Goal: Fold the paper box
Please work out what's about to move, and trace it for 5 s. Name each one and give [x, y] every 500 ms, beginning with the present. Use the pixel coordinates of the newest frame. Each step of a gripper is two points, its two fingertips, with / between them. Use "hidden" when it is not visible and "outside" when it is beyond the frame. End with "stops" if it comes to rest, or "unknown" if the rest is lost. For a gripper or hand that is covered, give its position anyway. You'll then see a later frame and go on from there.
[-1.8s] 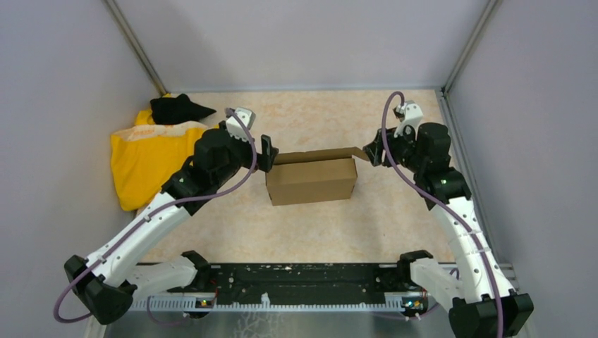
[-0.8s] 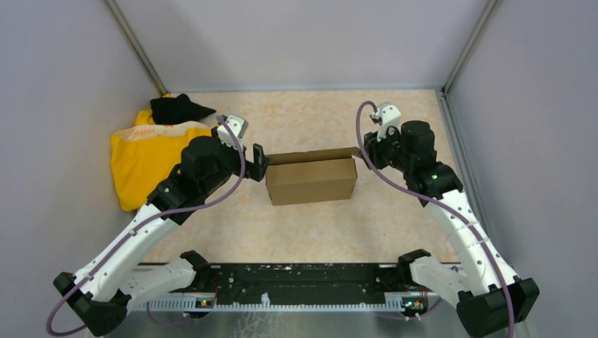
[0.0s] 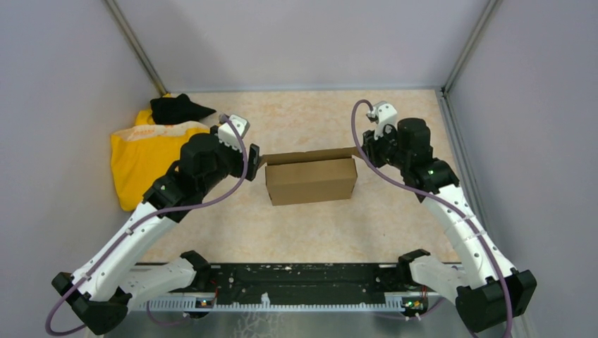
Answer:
robot's left gripper: [238, 146]/[261, 157] [239, 152]/[261, 164] [244, 151]/[261, 160] [247, 153]/[261, 160] [250, 154]/[261, 160] [252, 155]/[261, 160] [255, 153]/[261, 156] [258, 154]/[261, 157] [260, 156]/[262, 158] stops

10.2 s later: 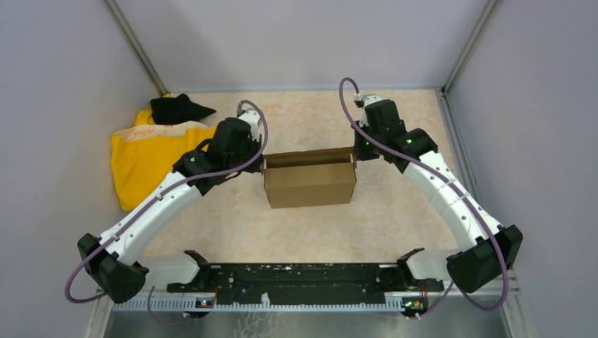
robot's left gripper: [264, 159]/[264, 159] [263, 160]/[271, 162] [264, 161]/[274, 165] [262, 161]/[275, 166] [258, 162]/[273, 168] [262, 135]/[281, 146] [280, 143]/[294, 158] [288, 151]/[299, 170] [290, 168]/[300, 187] [296, 174]/[308, 194] [296, 173]/[307, 188]
robot's right gripper: [354, 151]/[354, 151] [353, 152]/[353, 152] [347, 153]/[356, 151] [346, 154]/[358, 152] [346, 154]/[361, 152] [351, 158]/[366, 156] [337, 198]/[343, 196] [320, 203]/[327, 202] [314, 191]/[320, 191] [314, 187]/[320, 187] [314, 185]/[319, 184]

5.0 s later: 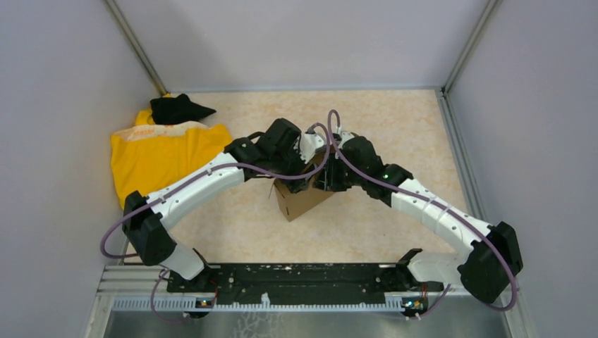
robot's left gripper: [296, 173]/[307, 188] [293, 173]/[304, 188] [291, 173]/[304, 190] [289, 171]/[303, 190] [292, 168]/[305, 187] [289, 165]/[303, 184] [296, 159]/[310, 177] [293, 160]/[307, 178] [293, 159]/[306, 177] [296, 162]/[306, 177] [298, 162]/[308, 177]
robot's right gripper: [314, 184]/[319, 184] [338, 160]/[345, 160] [355, 137]/[368, 132] [353, 133]/[364, 126] [350, 135]/[359, 128] [351, 135]/[356, 132] [352, 132]/[353, 132] [351, 134]/[351, 134] [353, 138]/[353, 138] [358, 146]/[358, 146] [359, 148]/[359, 148]

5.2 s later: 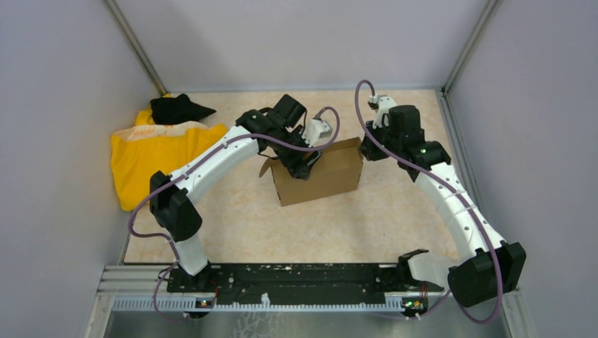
robot's right gripper: [359, 149]/[359, 149] [359, 152]/[359, 152] [358, 153]/[358, 152] [358, 153]/[358, 153] [358, 154]/[358, 154] [360, 158]/[360, 158] [361, 160]/[361, 160] [361, 161]/[362, 161] [362, 163]/[362, 163] [363, 165]/[363, 164] [359, 171]/[366, 170]

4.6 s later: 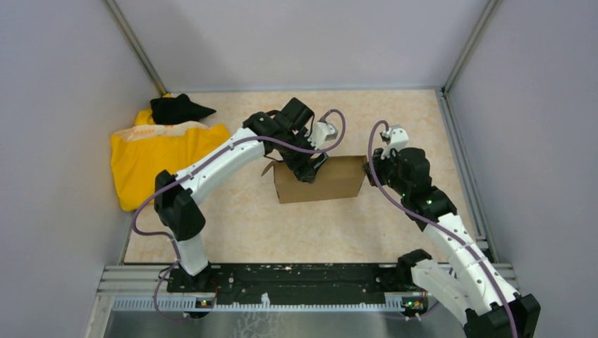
brown cardboard box: [320, 178] [321, 177] [323, 176] [325, 176] [326, 176] [327, 177] [328, 178] [326, 183] [324, 196] [319, 206] [317, 207]
robot's left gripper: [301, 164]/[313, 180] [304, 164]/[316, 179] [307, 163]/[318, 178] [309, 163]/[319, 178] [310, 162]/[319, 178] [311, 162]/[320, 178] [312, 163]/[321, 178] [313, 167]/[320, 182] [309, 181]/[314, 197] [303, 188]/[308, 204] [301, 191]/[306, 207]
robot's right gripper: [363, 165]/[364, 165] [359, 172]/[367, 170] [368, 157]/[379, 156] [366, 141]/[375, 141] [366, 144]/[369, 144] [368, 149]/[370, 149] [367, 150]/[370, 150] [364, 130]/[384, 123] [357, 179]/[371, 151] [334, 193]/[335, 162] [336, 209]/[337, 180]

